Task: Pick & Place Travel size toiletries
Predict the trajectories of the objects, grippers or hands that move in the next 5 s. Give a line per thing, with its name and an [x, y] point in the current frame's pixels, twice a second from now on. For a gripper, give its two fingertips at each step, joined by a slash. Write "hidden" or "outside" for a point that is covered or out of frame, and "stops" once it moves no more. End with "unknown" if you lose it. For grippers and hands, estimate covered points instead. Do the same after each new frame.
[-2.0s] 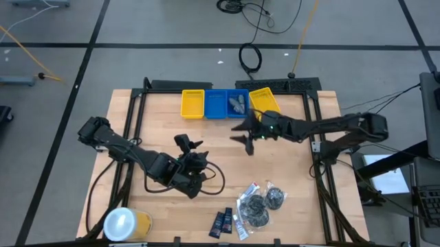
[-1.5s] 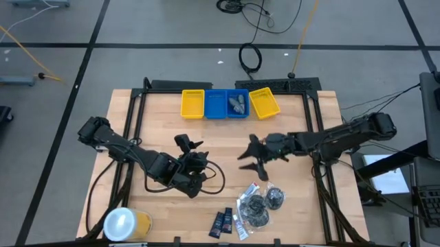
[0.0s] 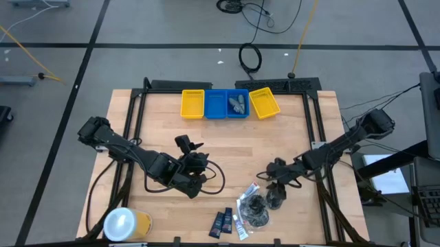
bagged dark round pad: [274, 199] [275, 199] [275, 199] [273, 199] [265, 190] [251, 171] [242, 163] [239, 161] [238, 158] [239, 156] [238, 153]
robot's left gripper: [204, 143]/[209, 153] [204, 143]/[209, 153] [204, 143]/[209, 153] [204, 142]/[209, 152] [205, 141]/[209, 151] [206, 141]/[210, 152] [219, 149]/[222, 160] [232, 155]/[233, 167] [233, 151]/[235, 162] [234, 156]/[234, 157] [232, 153]/[232, 153]
robot's right gripper: [266, 187]/[267, 181] [269, 188]/[270, 182] [271, 187]/[272, 187] [270, 186]/[270, 186] [263, 180]/[263, 180] [256, 163]/[256, 163] [250, 157]/[250, 157] [249, 156]/[249, 156] stops

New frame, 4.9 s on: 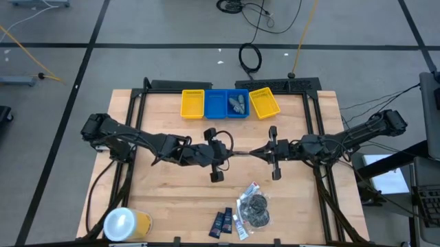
bagged dark round pad: [239, 154] [233, 146] [224, 128] [219, 112] [215, 103] stops
robot's left gripper: [233, 153]/[233, 153] [227, 147]/[227, 147] [219, 126]/[220, 126] [213, 110]/[213, 111] [207, 98]/[207, 99] [209, 101]/[210, 102] [210, 101]/[212, 102] [210, 102]/[214, 105] [217, 112]/[221, 117] [227, 136]/[229, 142] [237, 172]/[235, 179]
robot's right gripper: [249, 153]/[249, 153] [250, 157]/[249, 151] [251, 163]/[250, 155] [251, 164]/[250, 155] [251, 164]/[250, 155] [251, 164]/[250, 155] [251, 164]/[250, 155] [251, 164]/[250, 155] [256, 184]/[254, 176] [266, 203]/[264, 196] [271, 214]/[269, 207]

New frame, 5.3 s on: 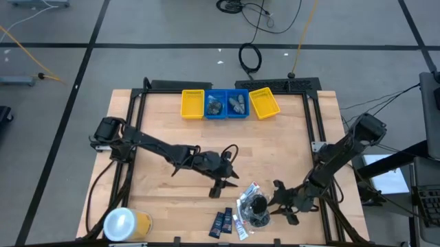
bagged dark round pad: [257, 204] [254, 204] [251, 194] [249, 189] [250, 188] [252, 188] [253, 187] [253, 187] [253, 188] stops
bagged dark round pad: [249, 208] [246, 208] [242, 206] stops
small white toothpaste tube: [249, 191] [247, 191] [241, 189] [237, 187] stops
robot's right gripper: [270, 215]/[268, 208] [265, 214]/[263, 207] [259, 202]/[258, 194] [257, 190]/[257, 190] [256, 190]/[256, 190] [256, 185]/[256, 185] [258, 197]/[257, 196] [258, 203]/[257, 194] [254, 205]/[253, 198] [253, 202]/[253, 202] [252, 196]/[252, 196]

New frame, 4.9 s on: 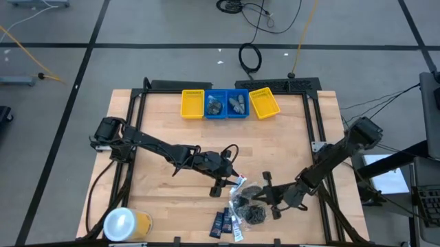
bagged dark round pad: [252, 193] [250, 183] [248, 173] [246, 171] [247, 169] [247, 168] [243, 152] [238, 134] [227, 115] [220, 106] [217, 104]
robot's left gripper: [239, 177]/[237, 184] [241, 177]/[239, 184] [245, 171]/[243, 179] [245, 169]/[244, 177] [247, 166]/[247, 170] [246, 168]/[246, 168] [244, 160]/[244, 161] [240, 132]/[240, 133] [228, 112]/[228, 113] [217, 103]/[218, 104] [216, 102]/[216, 103]
robot's right gripper: [252, 199]/[252, 199] [255, 185]/[255, 185] [252, 173]/[252, 173] [250, 168]/[250, 168] [250, 166]/[250, 166] [250, 166]/[250, 166] [250, 169]/[251, 161] stops

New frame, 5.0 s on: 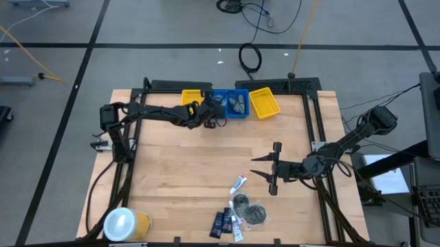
robot's left gripper: [216, 102]/[216, 103] [215, 104]/[215, 107] [212, 101]/[212, 105] [213, 103]/[213, 107] [211, 102]/[212, 106] [219, 129]/[219, 133] [227, 163]/[226, 167] [229, 169]/[229, 173] [231, 170]/[231, 174] stops
robot's right gripper: [250, 170]/[251, 161] [250, 170]/[251, 161] [250, 170]/[251, 161] [250, 170]/[251, 161] [250, 170]/[251, 161] [250, 172]/[251, 164] [250, 178]/[250, 170] [249, 181]/[249, 174] [247, 184]/[246, 177] [245, 180]/[245, 174] [246, 177]/[246, 176]

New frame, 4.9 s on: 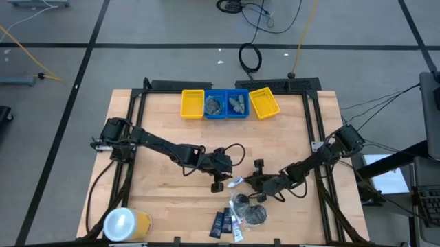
small white toothpaste tube: [236, 182] [239, 180] [240, 175] [243, 168] [243, 165] [243, 165] [242, 164] [231, 152] [212, 130] hidden hidden
robot's left gripper: [232, 173]/[232, 177] [232, 173]/[232, 177] [234, 169]/[233, 174] [241, 166]/[241, 171] [242, 163]/[242, 168] [242, 164]/[242, 168] [242, 165]/[242, 167] [237, 153]/[237, 155] [211, 120]/[211, 122] [198, 98]/[198, 100] [192, 92]/[193, 93]
robot's right gripper: [246, 177]/[245, 176] [244, 177]/[244, 177] [248, 173]/[248, 173] [252, 165]/[252, 165] [253, 164]/[253, 164] [252, 165]/[252, 165] [252, 166]/[252, 166] [254, 169]/[255, 164] stops

